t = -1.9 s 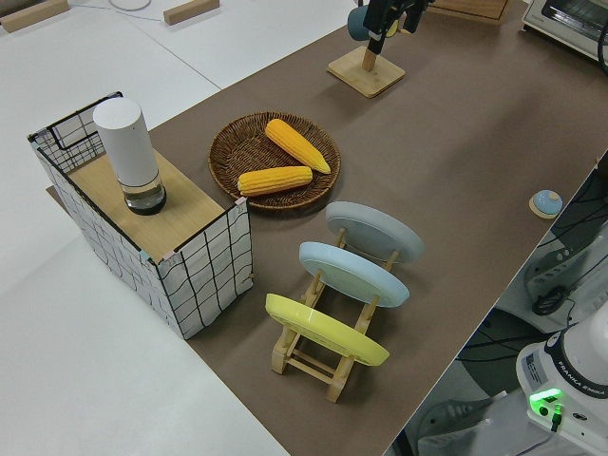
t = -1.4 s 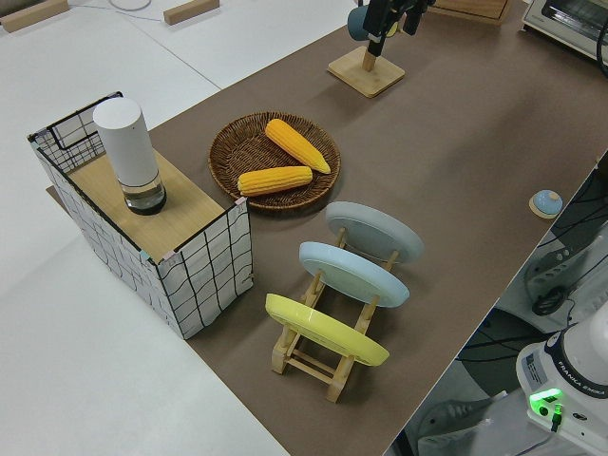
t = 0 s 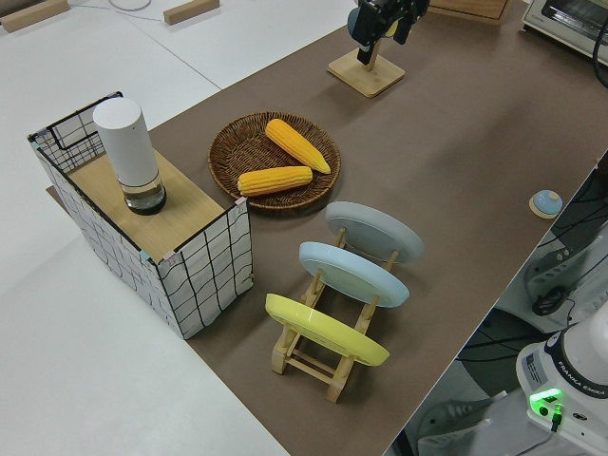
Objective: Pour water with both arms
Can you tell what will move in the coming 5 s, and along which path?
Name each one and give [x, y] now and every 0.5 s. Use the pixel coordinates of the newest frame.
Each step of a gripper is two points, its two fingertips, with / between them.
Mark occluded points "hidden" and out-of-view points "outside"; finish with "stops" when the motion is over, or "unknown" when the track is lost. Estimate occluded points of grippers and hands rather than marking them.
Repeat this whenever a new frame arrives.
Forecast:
white and clear water bottle: [130, 156] [130, 156] [130, 156] [130, 156] [130, 156] [130, 155] [129, 154] [128, 153] [128, 133] [128, 103] [163, 81]
robot's left gripper: [397, 43]/[364, 61] [360, 61]/[321, 78] [294, 121]/[245, 142] [232, 164]/[176, 195] [178, 149]/[124, 181] [159, 140]/[107, 173] [156, 141]/[106, 173] [143, 142]/[106, 166] [138, 140]/[104, 162] [135, 115]/[102, 138] [165, 56]/[131, 79]
robot's right gripper: outside outside outside outside outside/[432, 7] outside/[412, 12] outside/[403, 9] outside outside outside outside

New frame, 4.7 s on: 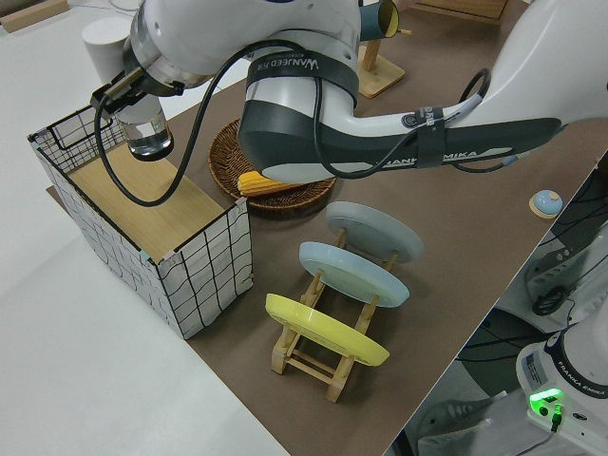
white and clear water bottle: [128, 89] [193, 74] [257, 58] [316, 49] [354, 64] [392, 80] [413, 91] [421, 98] [429, 101] [441, 102] [459, 104]
pink mug: [402, 0] hidden hidden hidden hidden [448, 110] [440, 120] [427, 134] stops
robot's left gripper: [142, 82]/[107, 105] [190, 46]/[157, 69] [258, 25]/[233, 46] [329, 46]/[308, 66] [384, 61]/[366, 80] [403, 80]/[386, 97] [417, 93]/[400, 110] [421, 96]/[404, 112] [430, 100]/[412, 116] [442, 101]/[424, 116] [466, 101]/[447, 115]
robot's right gripper: outside outside outside [488, 1]/[487, 2] [490, 45]/[489, 46] [467, 89]/[465, 90] [448, 118]/[447, 119] [442, 129]/[436, 130] [454, 105]/[430, 111] [475, 64]/[449, 68] outside/[494, 3]

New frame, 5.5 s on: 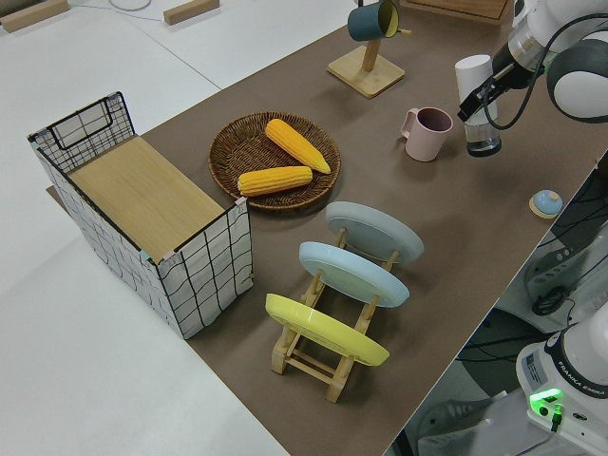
white and clear water bottle: [478, 105] [476, 114] [474, 122] [472, 127] [471, 131] [471, 133] [470, 135] [471, 135] [473, 133] stops
robot's left gripper: [481, 104]/[461, 118] [483, 109]/[464, 122] [477, 122]/[458, 135] [475, 131]/[456, 143] [475, 131]/[456, 143] [474, 134]/[455, 146] [474, 134]/[456, 146] [475, 136]/[457, 147] [477, 132]/[459, 144] [480, 127]/[461, 139] [480, 128]/[462, 140]

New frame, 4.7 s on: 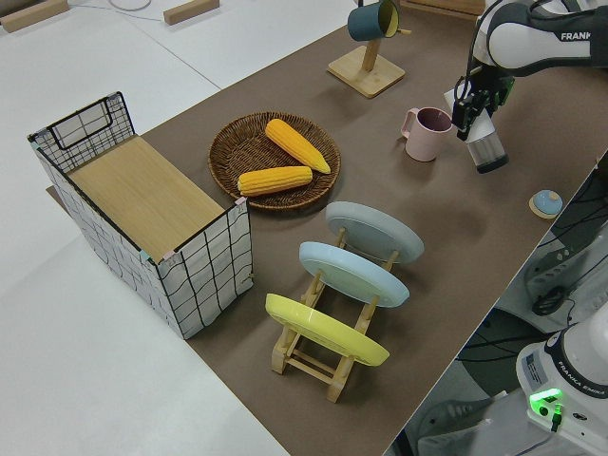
white and clear water bottle: [476, 129] [476, 129] [460, 129] [440, 130] [421, 130] [350, 111] [272, 90] [215, 90] [183, 117] [152, 144] [142, 155]
robot's left gripper: [480, 127]/[461, 139] [480, 128]/[462, 140] [471, 128]/[453, 140] [468, 133]/[451, 145] [422, 129]/[408, 145] [360, 78]/[345, 95] [272, 44]/[251, 63] [221, 100]/[193, 124] [183, 115]/[152, 140] [158, 135]/[125, 159] [148, 149]/[115, 172]

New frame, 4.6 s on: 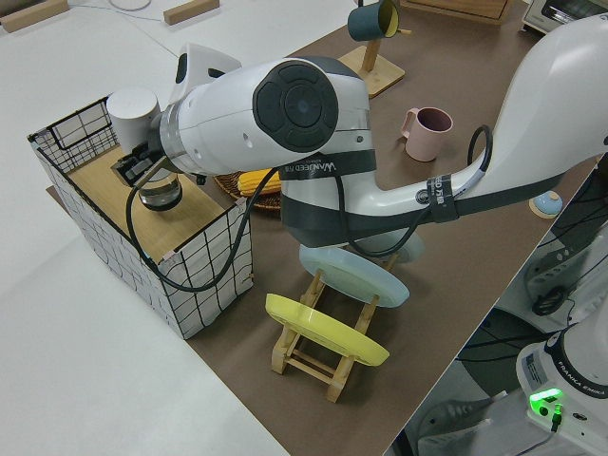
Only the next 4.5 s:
white and clear water bottle: [145, 149] [141, 156] [137, 163] stops
robot's left gripper: [156, 139]/[123, 163] [147, 151]/[114, 173] [147, 153]/[113, 176] [146, 146]/[94, 180] [154, 142]/[104, 184] [167, 147]/[120, 191] [213, 161]/[165, 203] [265, 132]/[218, 169] [332, 81]/[291, 111] [381, 51]/[342, 74]

